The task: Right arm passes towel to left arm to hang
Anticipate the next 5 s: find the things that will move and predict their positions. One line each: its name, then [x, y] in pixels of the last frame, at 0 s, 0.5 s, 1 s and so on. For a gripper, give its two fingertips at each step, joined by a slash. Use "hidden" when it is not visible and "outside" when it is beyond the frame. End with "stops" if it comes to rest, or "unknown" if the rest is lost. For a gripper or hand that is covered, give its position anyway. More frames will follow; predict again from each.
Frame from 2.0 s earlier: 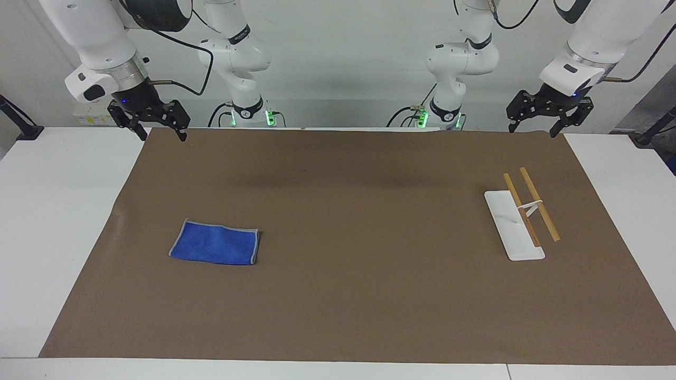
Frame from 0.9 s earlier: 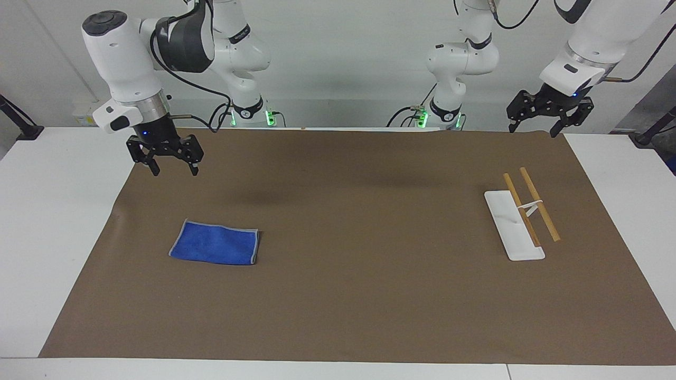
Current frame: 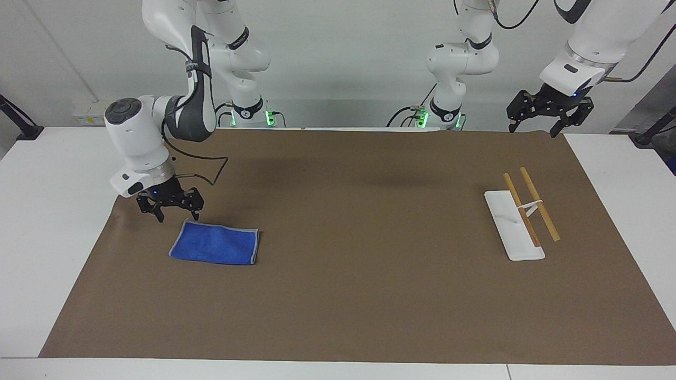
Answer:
blue towel: [215, 244] [215, 244] [215, 244] [214, 245] [214, 245] [208, 244] [206, 243] [204, 241] [192, 229] [180, 199] [192, 177]
robot's right gripper: [163, 221]/[196, 219] [164, 231]/[196, 230] [166, 237]/[196, 236] [169, 242]/[198, 241] [169, 242]/[198, 241] [177, 245]/[190, 244] [184, 244]/[184, 244] [180, 239]/[180, 239] [177, 219]/[177, 219] [169, 182]/[169, 182] [185, 166]/[185, 166]

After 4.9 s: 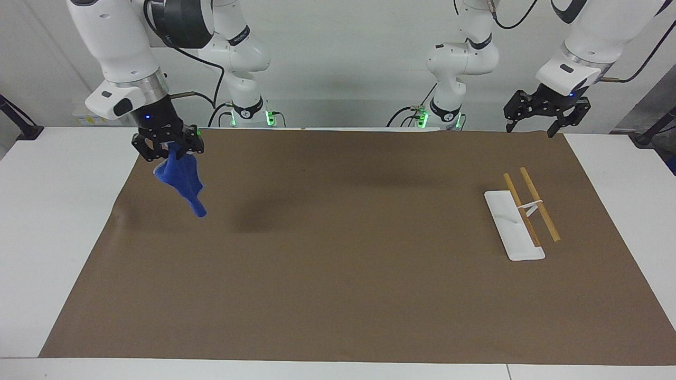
blue towel: [182, 179] [266, 161] [341, 130] [380, 113] [379, 114] [379, 114] [379, 112] [379, 111] [383, 114] [389, 127] [407, 155]
robot's left gripper: [511, 131]/[549, 135] [493, 128]/[531, 134] [474, 132]/[510, 136] [430, 154]/[462, 152] [392, 152]/[420, 144] [375, 143]/[401, 135] [373, 141]/[398, 133] [382, 136]/[389, 133] [393, 137]/[393, 137] [404, 144]/[405, 144] [419, 151]/[420, 151]
robot's right gripper: [178, 166]/[178, 166] [265, 150]/[265, 150] [355, 108]/[355, 108] [380, 99]/[380, 99] [380, 100]/[380, 100] [380, 100]/[380, 100] [380, 100]/[380, 100] [380, 100]/[380, 100] [380, 100]/[380, 100] [372, 104]/[389, 97] [358, 105]/[396, 88]

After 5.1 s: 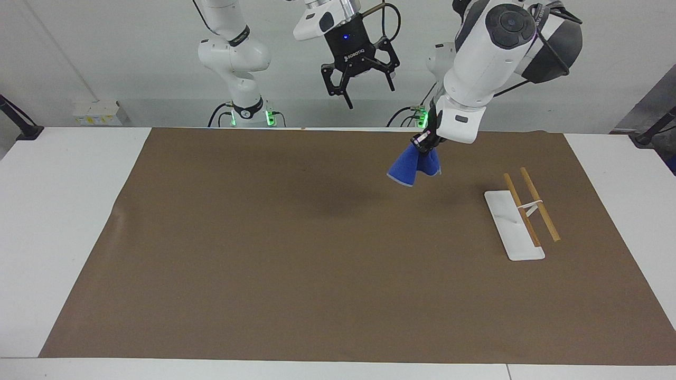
blue towel: [414, 165] [431, 177] [441, 191] [458, 202] [474, 206] [493, 211] [509, 217] [525, 219] [539, 215] [549, 212] [555, 209]
robot's left gripper: [425, 154]/[426, 154] [448, 165]/[448, 164] [452, 179]/[452, 179] [468, 193]/[469, 192] [484, 197]/[485, 196] [501, 198]/[502, 198] [523, 209]/[523, 209] [538, 212]/[538, 211] [561, 209]/[561, 208] [578, 205]/[578, 205] [586, 202]/[586, 201]
robot's right gripper: [353, 108]/[391, 91] [258, 156]/[298, 143] [153, 169]/[196, 163] [151, 140]/[192, 138] [161, 138]/[200, 137] stops

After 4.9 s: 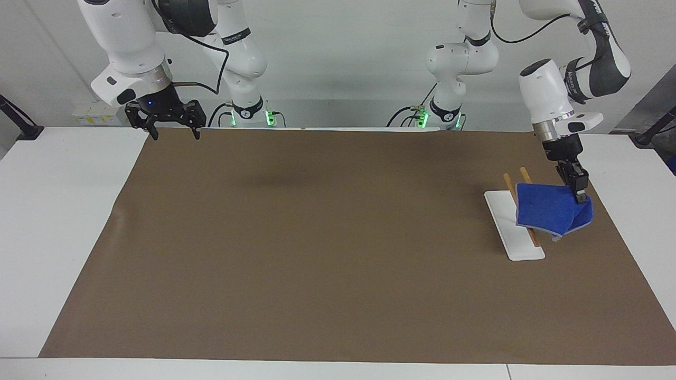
blue towel: [552, 210] [561, 207] [556, 208] [549, 210] [542, 214] [542, 217] [537, 219] [534, 221] [533, 223] stops
robot's left gripper: [584, 203]/[583, 203] [593, 198]/[593, 198] [588, 199]/[587, 199] [581, 201]/[580, 201] [567, 206]/[566, 206] [569, 208]/[568, 208] [561, 210]/[560, 210] [555, 210]/[554, 210] [556, 210]/[550, 208] [572, 207]/[542, 200] [583, 202]/[553, 194]

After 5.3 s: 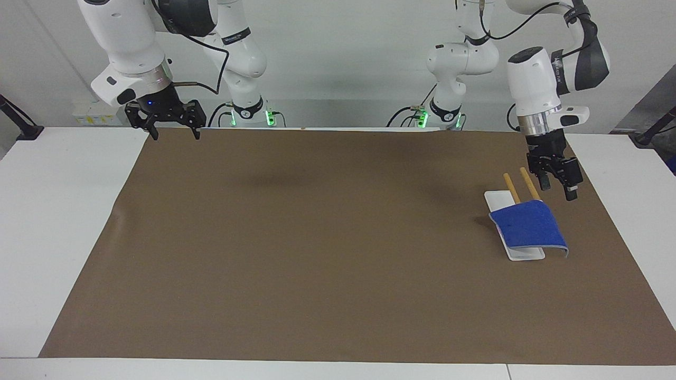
robot's left gripper: [573, 200]/[548, 191] [549, 200]/[536, 190] [556, 203]/[552, 192] [562, 207]/[566, 195] [556, 210]/[570, 195] [539, 200]/[565, 187] [524, 171]/[561, 166] [516, 158]/[556, 160] [509, 145]/[548, 148] [510, 141]/[549, 144] [509, 132]/[547, 136]

